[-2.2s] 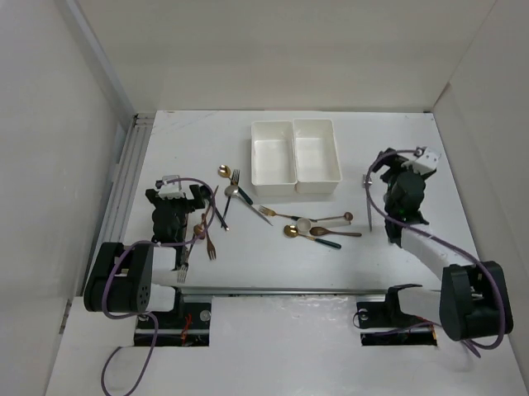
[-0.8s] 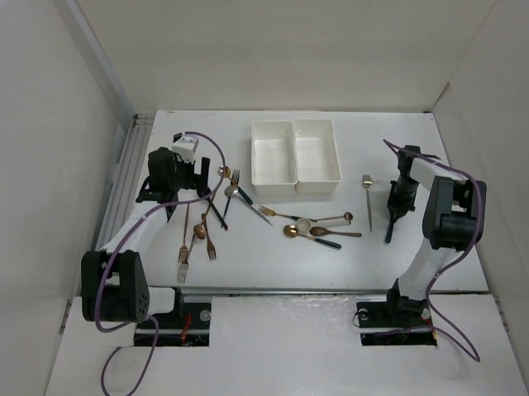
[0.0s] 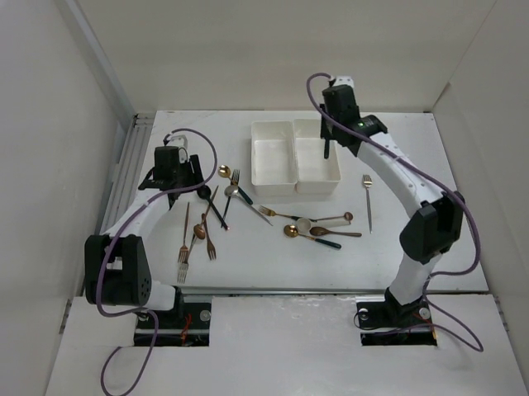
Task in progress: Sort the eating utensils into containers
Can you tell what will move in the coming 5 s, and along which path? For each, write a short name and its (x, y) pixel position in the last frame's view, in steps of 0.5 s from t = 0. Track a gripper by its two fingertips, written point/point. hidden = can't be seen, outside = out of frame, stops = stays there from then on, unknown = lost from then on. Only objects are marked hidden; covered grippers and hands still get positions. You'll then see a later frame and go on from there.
gold spoon with green handle: (327, 132) (325, 141) (323, 151) (322, 160) stops
black spoon: (212, 205) (212, 205) (212, 205) (212, 205) (213, 205) (212, 194) (245, 135) (298, 109) (312, 159) stops
slim silver fork: (369, 200) (369, 200) (369, 200) (369, 200) (369, 200) (369, 200) (369, 200) (369, 200) (369, 200) (369, 200) (371, 180)
robot's left gripper: (186, 183)/(202, 181) (192, 188)/(208, 186) (219, 204)/(228, 203) (208, 199)/(221, 197) (212, 208)/(221, 207) (214, 206)/(217, 206) (221, 132)/(224, 132) (320, 123)/(322, 124) (314, 153)/(330, 155) (278, 107)/(305, 112) (175, 79)/(210, 78)
robot's right gripper: (330, 129)/(330, 129) (308, 159)/(323, 157) (316, 139)/(339, 139) (320, 145)/(343, 146) (320, 146)/(342, 147) (320, 146)/(343, 147) (308, 137)/(330, 136) (364, 135)/(384, 145) (366, 188)/(385, 195) (366, 206)/(376, 208) (371, 206)/(371, 206)

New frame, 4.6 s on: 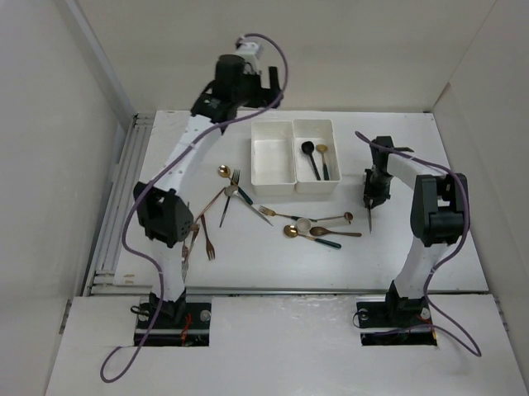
slim silver fork: (369, 200) (372, 174) (315, 149) (273, 154) (269, 162) stops
copper fork: (184, 237) (184, 237) (184, 237) (184, 237) (184, 237) (184, 237) (182, 236) (176, 204) (193, 164) (214, 151) (224, 154)
robot's left gripper: (253, 92)/(282, 95) (171, 83)/(207, 84) (174, 144)/(202, 141) (183, 186)/(209, 188) (185, 194)/(206, 200) (173, 208)/(194, 214) (185, 218)/(191, 219) (179, 200)/(181, 200) (185, 146)/(188, 146) (211, 122)/(214, 121) (209, 132)/(214, 130)
robot's right gripper: (368, 206)/(372, 207) (373, 202)/(373, 202) (316, 121)/(316, 121) (273, 164)/(274, 164) (258, 160)/(278, 159) (249, 177)/(269, 166) (252, 188)/(271, 177) (252, 179)/(272, 168) (232, 163)/(251, 156) (209, 157)/(226, 154) (211, 160)/(211, 160)

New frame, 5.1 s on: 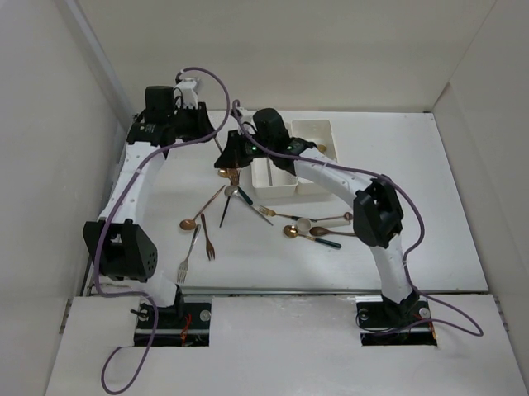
copper fork: (226, 156) (255, 146) (255, 158) (251, 169) (257, 160) (276, 127) (269, 148) (273, 163) stops
robot's left gripper: (206, 131)/(213, 132) (187, 110)/(192, 123) (240, 142)/(235, 158) (243, 151)/(242, 155) (248, 147)/(247, 150) (273, 145)/(275, 147) (268, 155)/(274, 153) (237, 130)/(250, 133) (199, 199)/(211, 203) (206, 204)/(208, 205) (195, 179)/(197, 181)
robot's right gripper: (216, 164)/(217, 164) (245, 156)/(245, 156) (246, 170)/(247, 170) (240, 182)/(241, 182) (248, 163)/(264, 163) (329, 78)/(352, 88) (333, 110)/(359, 120) (326, 123)/(354, 129) (303, 139)/(329, 141) (298, 143)/(324, 144) (292, 140)/(316, 135)

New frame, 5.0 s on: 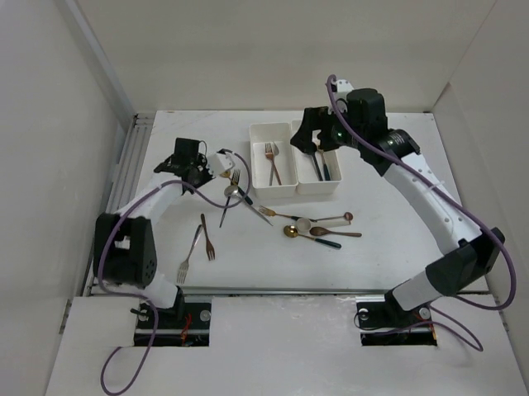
long copper spoon: hidden (217, 163) (228, 160) (230, 160) (260, 143) (316, 142) (320, 158) stops
robot's left gripper: (195, 179)/(197, 181) (227, 164)/(226, 167) (239, 167)/(238, 169) (240, 164)/(239, 166) (235, 143)/(235, 174) (213, 187)/(233, 202) (208, 204)/(226, 212) (202, 196)/(199, 223) (217, 228)/(204, 247) (211, 229)/(209, 231) (224, 207)/(223, 209)
robot's right gripper: (292, 140)/(316, 135) (258, 129)/(274, 121) (237, 171)/(248, 164) (242, 176)/(244, 175) (266, 161)/(266, 161) (317, 153)/(318, 153) (312, 155)/(329, 157) (306, 151)/(326, 152) (309, 165)/(329, 166) (310, 163)/(330, 164) (312, 159)/(332, 160)

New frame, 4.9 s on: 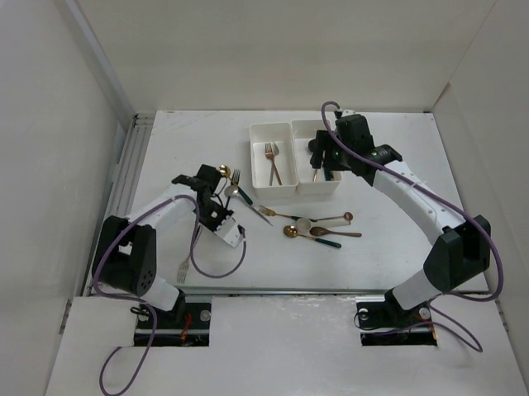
brown wooden fork: hidden (264, 139) (272, 144) (261, 161) stops
large silver fork: (188, 256) (188, 256) (188, 256) (188, 256) (188, 256) (188, 256) (198, 262) (202, 265) (203, 266) (210, 260) (226, 247)
robot's left gripper: (221, 222)/(219, 225) (257, 153)/(258, 156) (268, 138)/(273, 137) (244, 136)/(258, 145) (206, 202)/(198, 221) (195, 246)/(184, 263) (193, 255)/(186, 263) (212, 232)/(200, 250) (209, 249)/(196, 263) (207, 259)/(205, 261) (228, 243)/(226, 245)
robot's right gripper: (312, 160)/(332, 161) (312, 151)/(330, 155) (318, 149)/(335, 153) (319, 148)/(338, 153) (312, 153)/(332, 156) (310, 159)/(330, 161) stops

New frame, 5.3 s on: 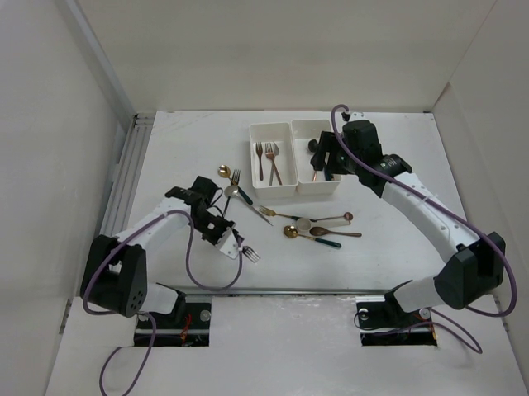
large silver fork: (233, 243) (277, 231) (309, 260) (313, 265) (314, 265) (317, 263) (295, 246) (272, 216) (265, 216) (265, 209) (277, 194)
robot's left gripper: (235, 239)/(233, 241) (255, 173)/(255, 176) (257, 177)/(258, 180) (240, 184)/(242, 188) (225, 180)/(228, 183) (222, 180)/(227, 185) (226, 187)/(234, 205) (243, 180)/(236, 211) (250, 181)/(240, 198) (251, 188)/(250, 189) (267, 182)/(267, 185)
robot's right gripper: (312, 160)/(333, 162) (305, 143)/(328, 137) (306, 151)/(330, 151) (304, 239)/(326, 238) (307, 268)/(326, 264) (316, 263)/(316, 263) (287, 245)/(287, 245) (268, 212)/(268, 212) (261, 214)/(261, 214) (258, 212)/(258, 212) (302, 118)/(314, 123)

